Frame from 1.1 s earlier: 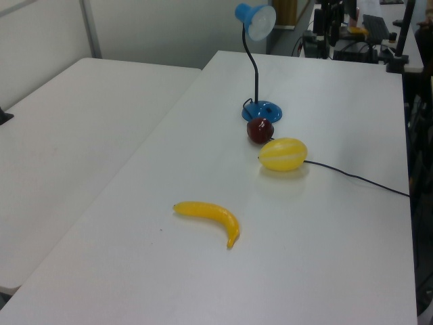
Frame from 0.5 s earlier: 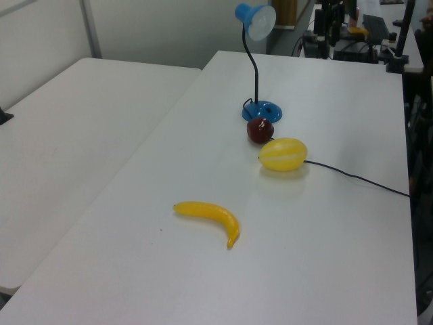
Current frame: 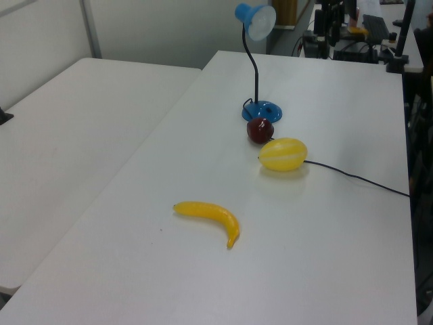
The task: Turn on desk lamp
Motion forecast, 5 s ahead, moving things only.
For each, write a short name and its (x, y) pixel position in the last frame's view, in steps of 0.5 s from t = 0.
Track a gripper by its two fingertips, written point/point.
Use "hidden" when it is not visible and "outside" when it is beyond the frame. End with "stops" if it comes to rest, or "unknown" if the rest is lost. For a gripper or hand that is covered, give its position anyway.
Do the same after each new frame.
gripper: (335, 42)/(323, 50) (335, 43)/(323, 51) (341, 45)/(329, 53) (341, 48)/(331, 54) (332, 52)/(332, 52) (319, 58)/(319, 58) (307, 64)/(307, 64) (292, 82)/(292, 82) (284, 93)/(284, 93) (274, 104)/(274, 104) (271, 104)/(271, 104)

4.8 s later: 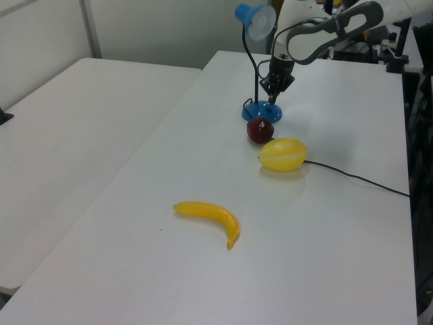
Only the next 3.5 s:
gripper: (272, 103)/(272, 103) (269, 108)/(269, 108) (269, 109)/(268, 109) (268, 109)/(268, 109) (268, 109)/(268, 109) (268, 109)/(268, 109) (273, 99)/(273, 99) (297, 84)/(297, 84)

